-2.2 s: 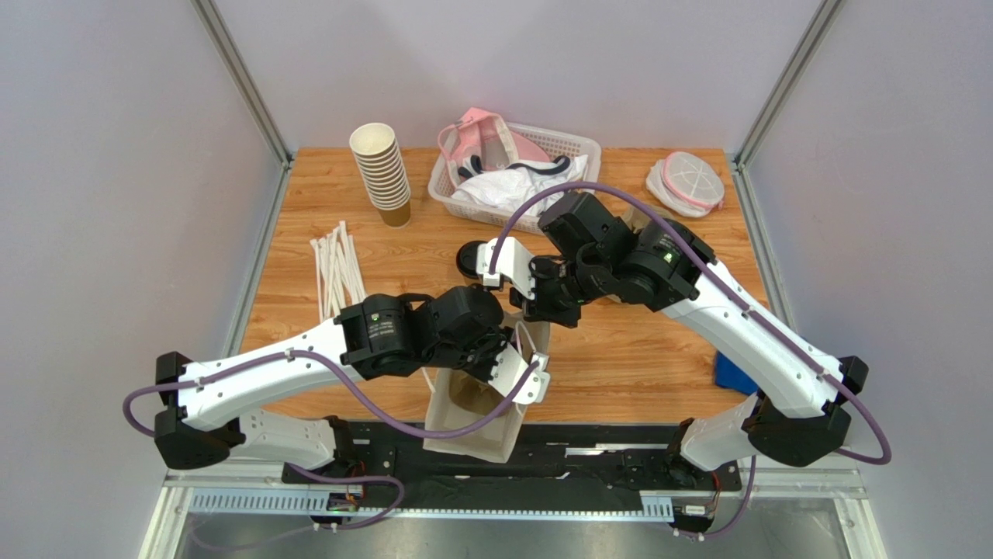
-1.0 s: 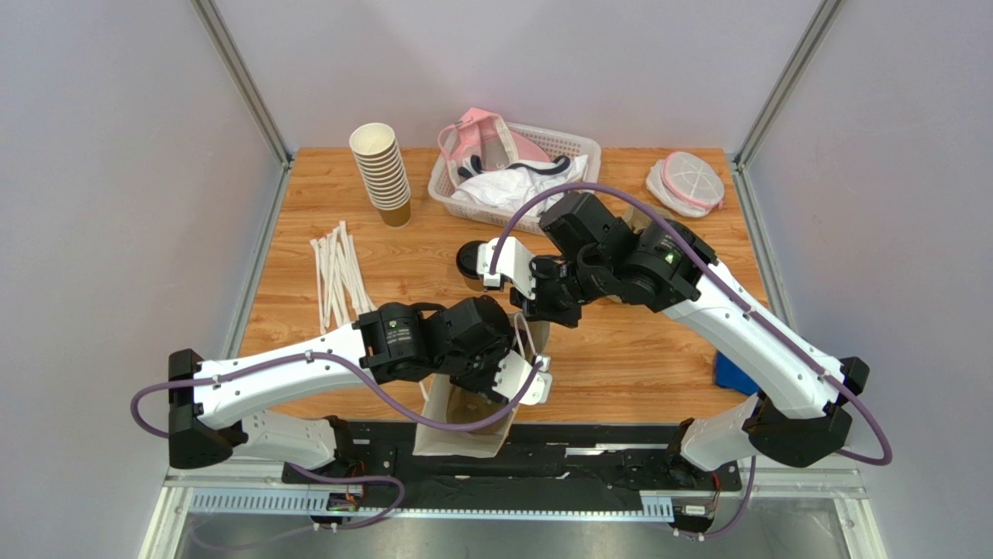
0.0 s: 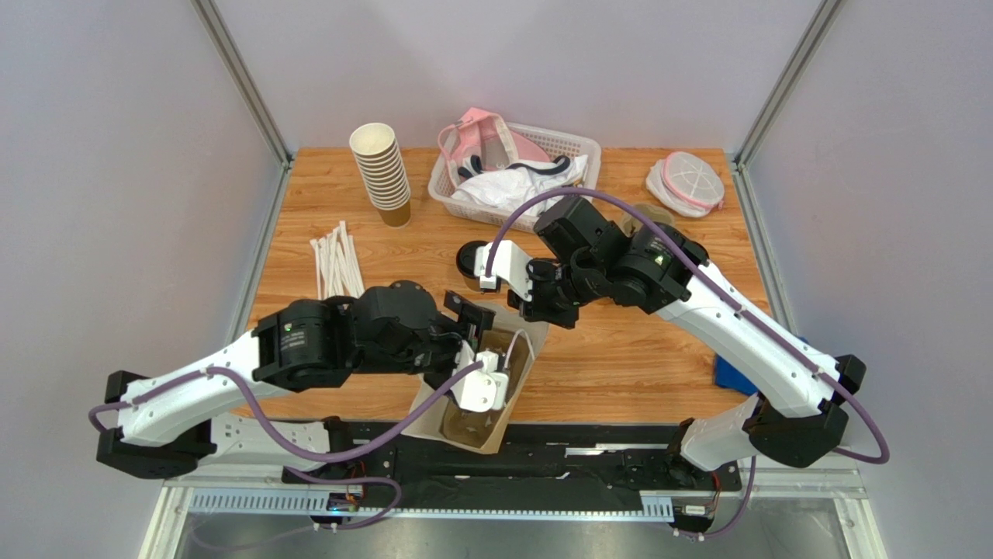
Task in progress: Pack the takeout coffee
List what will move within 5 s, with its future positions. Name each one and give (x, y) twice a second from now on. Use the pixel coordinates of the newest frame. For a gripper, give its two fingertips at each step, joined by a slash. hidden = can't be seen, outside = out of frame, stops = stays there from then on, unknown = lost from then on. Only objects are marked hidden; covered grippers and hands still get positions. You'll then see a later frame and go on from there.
brown paper bag: (475, 379) (489, 371) (547, 367) (564, 363) stops
brown pulp cup carrier: (482, 391) (498, 381) (547, 373) (564, 371) stops
robot's left gripper: (495, 317)/(484, 366) (447, 266)/(452, 331) (452, 219)/(476, 261) (467, 240)/(493, 268) (471, 237)/(498, 263) (471, 237)/(497, 263) (471, 237)/(496, 263) (471, 241)/(495, 267) (473, 244)/(495, 268) (475, 247)/(494, 267) (455, 248)/(475, 272)
robot's right gripper: (528, 318)/(528, 317) (552, 321)/(552, 321) (617, 322)/(617, 322) (639, 320)/(640, 319) (637, 318)/(638, 317) (636, 315)/(636, 315) (636, 315)/(636, 315) (635, 315)/(635, 314) (634, 313)/(634, 313) (632, 313)/(632, 312) (617, 318)/(641, 286)

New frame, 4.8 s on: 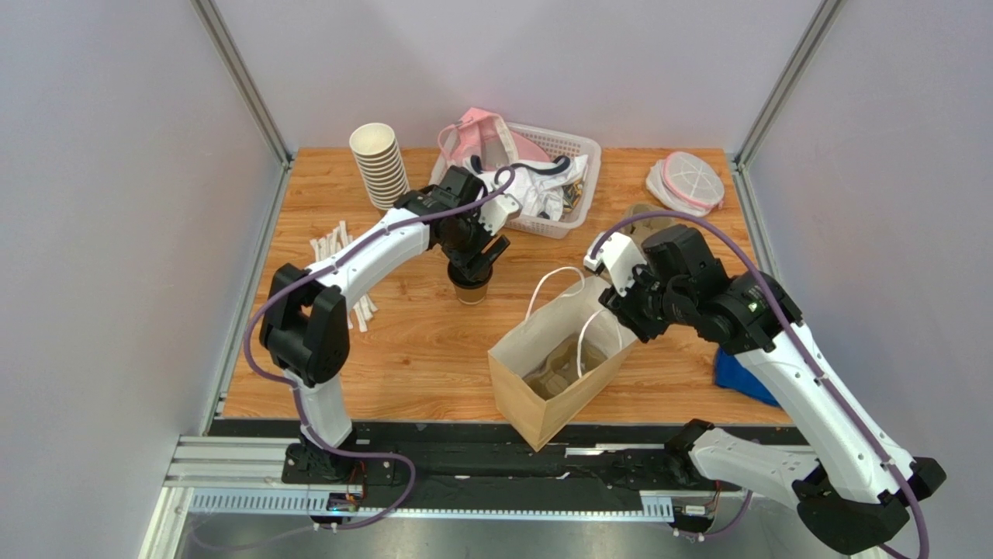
brown paper bag: (560, 362) (566, 363) (566, 363) (567, 363) (568, 363) (569, 363) (571, 363) (571, 363) (566, 364) (552, 375) (553, 388)
coffee cup with black lid: (470, 278) (450, 259) (455, 288) (479, 304) (523, 305) (537, 319) (528, 321) (527, 328) (541, 328) (544, 333) (535, 351)
robot's left gripper: (465, 255)/(484, 276) (437, 234)/(458, 262) (418, 251)/(435, 288) (470, 277)/(472, 326) (521, 280)/(514, 328) (545, 307)/(528, 353) (529, 301)/(513, 349) (523, 311)/(505, 359) (548, 314)/(528, 357) (554, 322)/(534, 361) (550, 342)/(528, 379)
robot's right gripper: (622, 321)/(634, 304) (612, 299)/(640, 260) (589, 296)/(606, 253) (589, 293)/(609, 247) (604, 302)/(630, 269) (603, 311)/(622, 288) (596, 306)/(625, 265) (603, 315)/(629, 281) (611, 307)/(611, 307) (592, 314)/(592, 313) (601, 342)/(602, 340)

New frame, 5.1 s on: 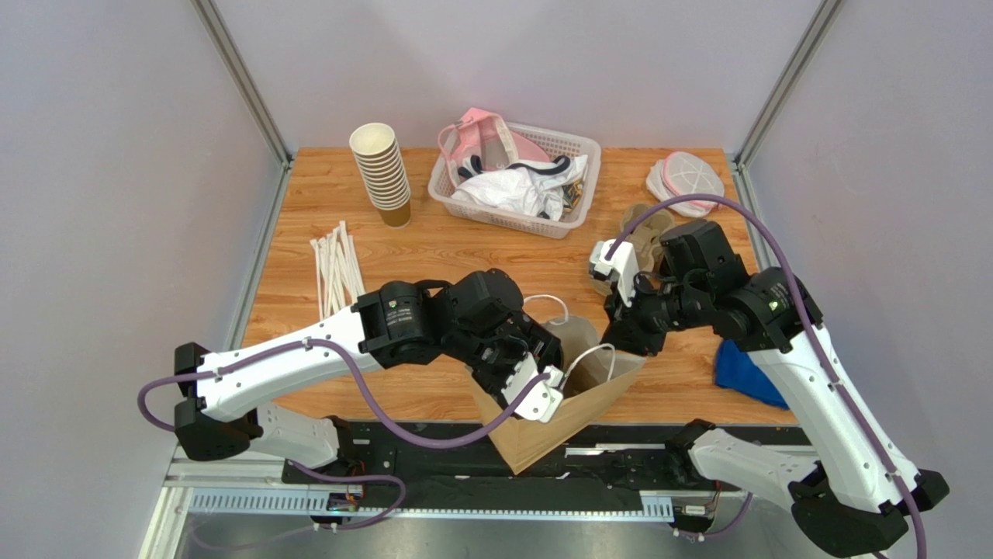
brown paper bag: (554, 390) (556, 391) (557, 392) (545, 368) (525, 347) (514, 337) (526, 328) (514, 334) (507, 346) (506, 347) (499, 348)
coffee cup with black lid: (534, 354) (531, 363) (527, 365) (509, 351) (489, 336) (481, 319) (490, 309) (484, 316) (485, 319) (486, 326) (487, 330)
brown pulp cup carrier: (557, 382) (557, 384) (556, 385) (542, 374) (524, 361) (522, 340) (532, 321) (522, 330) (518, 339) stops
robot's left gripper: (548, 347)/(526, 383) (546, 357)/(521, 392) (541, 359)/(516, 394) (524, 347)/(504, 385) (496, 312)/(491, 355) (474, 306)/(480, 348) (481, 293)/(496, 330) (480, 307)/(493, 344) (483, 310)/(486, 348) (489, 311)/(483, 346) (487, 321)/(478, 356)
robot's right gripper: (602, 346)/(604, 339) (584, 330)/(600, 279) (554, 331)/(555, 282) (546, 317)/(546, 316) (538, 298)/(539, 297) (546, 295)/(547, 294) (557, 294)/(558, 293) (546, 305)/(546, 304) (541, 309)/(541, 308) (540, 319)/(540, 318) (539, 328)/(539, 328)

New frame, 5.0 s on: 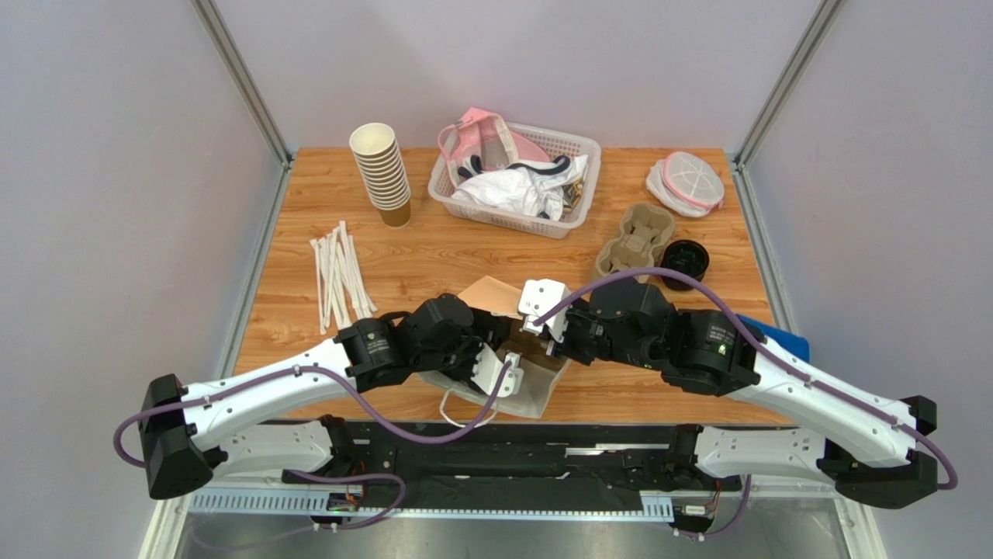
brown paper bag: (498, 348) (500, 352) (503, 346) (504, 348) (503, 347) (519, 335) (527, 326) (529, 321) (527, 321) (523, 331) (521, 332)
coffee cup with black lid: (487, 331) (492, 334) (495, 334) (498, 337) (500, 336) (506, 328) (505, 318) (504, 315) (504, 315) (498, 321) (496, 324)
robot's left gripper: (487, 320)/(478, 354) (498, 315)/(487, 348) (504, 312)/(492, 345) (499, 315)/(486, 348) (497, 314)/(484, 347) (505, 309)/(494, 342) (511, 297)/(500, 329) (512, 296)/(501, 327) (511, 295)/(502, 327) (511, 299)/(502, 338) (513, 299)/(503, 341)
robot's right gripper: (539, 329)/(539, 328) (538, 333)/(538, 332) (539, 336)/(539, 335) (544, 336)/(544, 335) (540, 335)/(540, 334) (545, 322)/(545, 321) (552, 300)/(552, 299) stops

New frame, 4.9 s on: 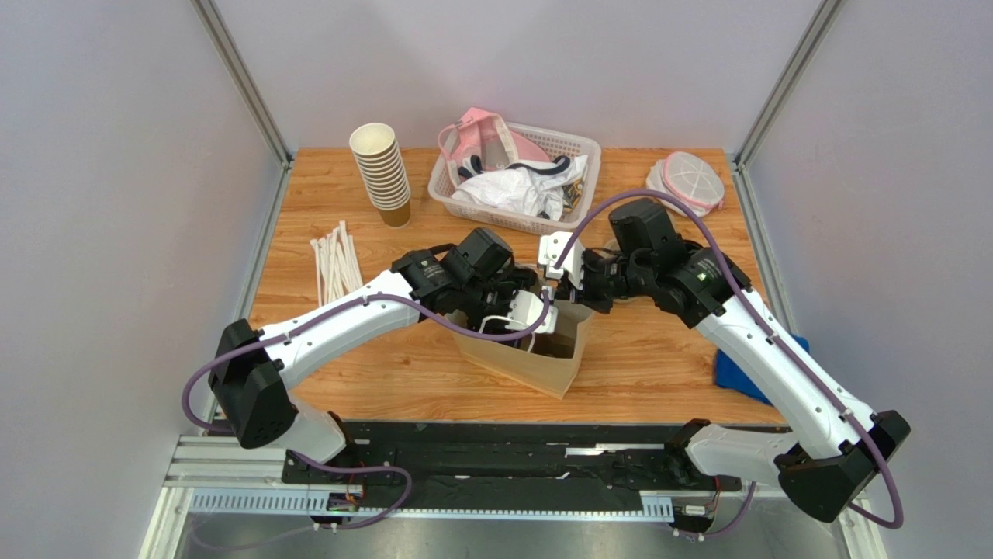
brown paper bag: (521, 331) (518, 341) (515, 329) (520, 322) (521, 323) (521, 311) (522, 304) stops
brown pulp cup carrier: hidden (521, 345) (520, 339) (522, 332) (523, 330) (523, 324) hidden hidden hidden hidden hidden
robot's left gripper: (513, 299)/(503, 340) (517, 289)/(506, 336) (509, 284)/(502, 330) (503, 288)/(498, 329) (495, 262)/(497, 280) (418, 220)/(424, 224) (347, 269)/(356, 270) (320, 261)/(329, 260) (308, 255)/(316, 255) (308, 260)/(318, 259) (311, 267)/(321, 267)
robot's right gripper: (556, 296)/(556, 295) (556, 299)/(556, 299) (551, 289)/(551, 288) (549, 283)/(549, 283) (547, 292)/(547, 292) (544, 290)/(545, 273) (539, 272)/(543, 235) (543, 241)/(559, 187) (568, 225)/(600, 174) (588, 216)/(625, 173) (583, 213)/(620, 172)

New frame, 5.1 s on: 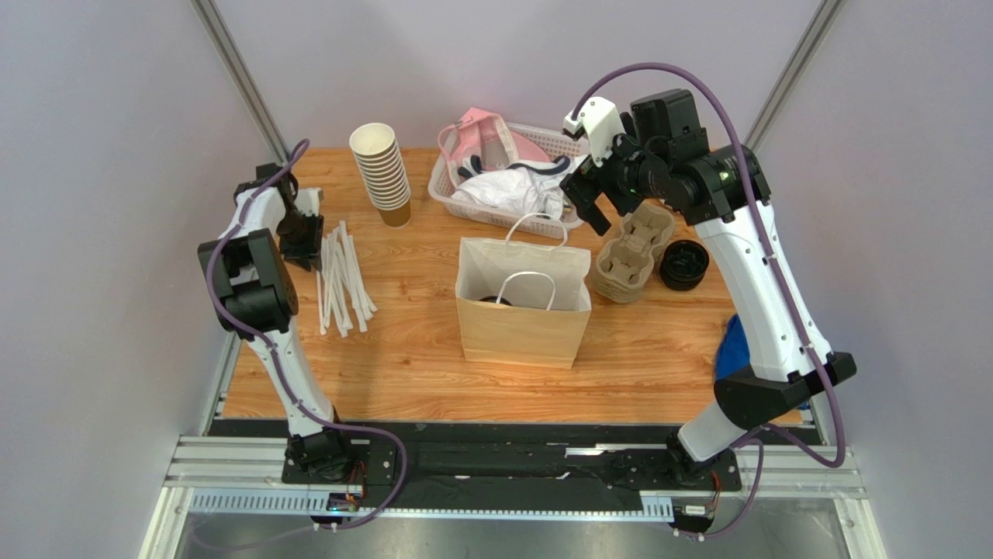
white wrapped straw: (321, 287) (321, 287) (317, 290) (311, 292) (295, 270) (382, 159) (474, 187) (528, 247) (531, 269) hidden hidden
robot's left gripper: (311, 269)/(321, 269) (310, 272)/(318, 272) (312, 276)/(319, 276) (315, 277)/(315, 277) (298, 248)/(298, 248) (374, 141)/(374, 141) (495, 190)/(495, 190) (534, 250)/(534, 250) (531, 274)/(531, 274) (514, 286)/(516, 297) (495, 246)/(502, 267)
robot's right gripper: (582, 213)/(619, 173) (583, 213)/(620, 173) (581, 213)/(617, 173) (581, 211)/(617, 171) (585, 217)/(623, 177) (592, 190)/(636, 160) (597, 189)/(643, 163) (597, 200)/(642, 173) (600, 212)/(644, 185) stops

